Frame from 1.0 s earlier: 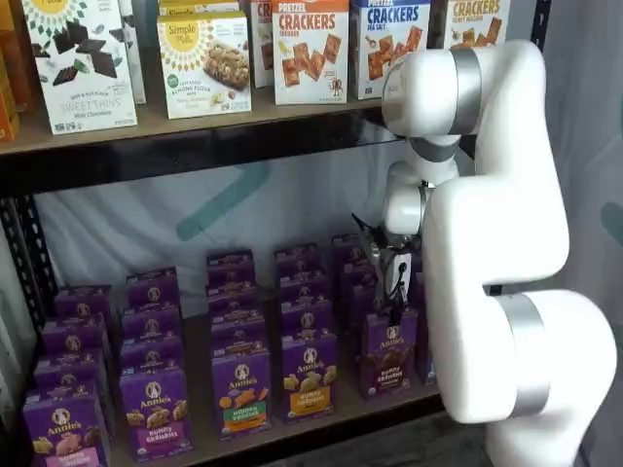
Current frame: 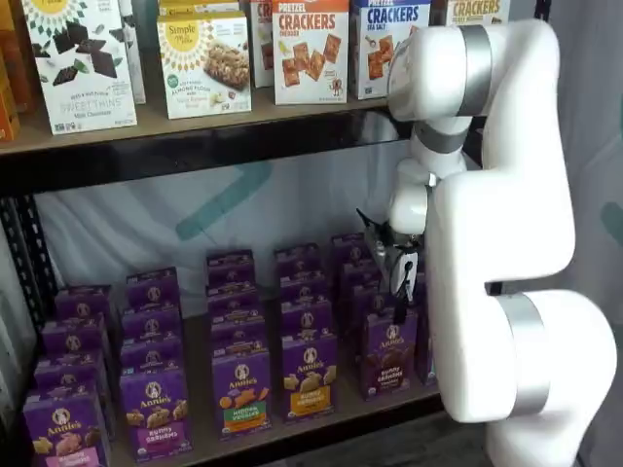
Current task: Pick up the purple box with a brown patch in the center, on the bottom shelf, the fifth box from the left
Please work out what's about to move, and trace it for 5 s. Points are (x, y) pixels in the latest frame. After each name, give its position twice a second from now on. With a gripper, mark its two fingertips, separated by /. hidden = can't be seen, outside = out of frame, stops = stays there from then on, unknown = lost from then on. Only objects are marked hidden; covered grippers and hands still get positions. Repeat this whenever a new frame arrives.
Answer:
gripper: (399, 324)/(392, 308) (396, 325)/(389, 309) (395, 330)/(388, 314) (396, 335)/(389, 319) (395, 338)/(389, 322) (395, 339)/(389, 323) (395, 340)/(389, 325) (394, 339)/(389, 327) (392, 336)/(388, 328) stops

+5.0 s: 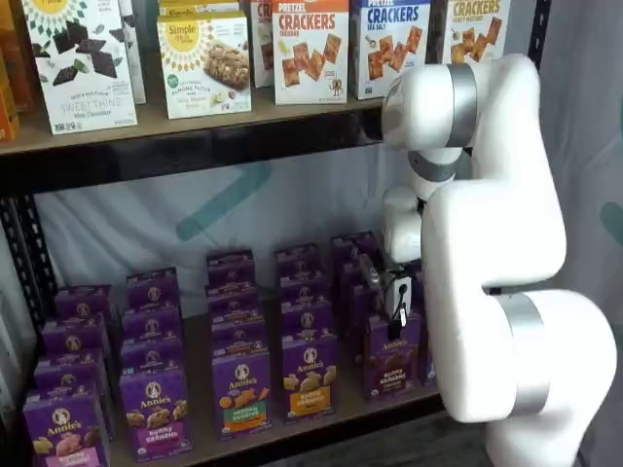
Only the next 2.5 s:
purple Annie's chocolate Bunny Grahams box: (391, 356) (392, 358) (399, 365) (405, 372) stops
gripper: (394, 340)/(391, 332) (396, 339)/(393, 331) (402, 344)/(399, 336) (409, 349)/(406, 340) stops

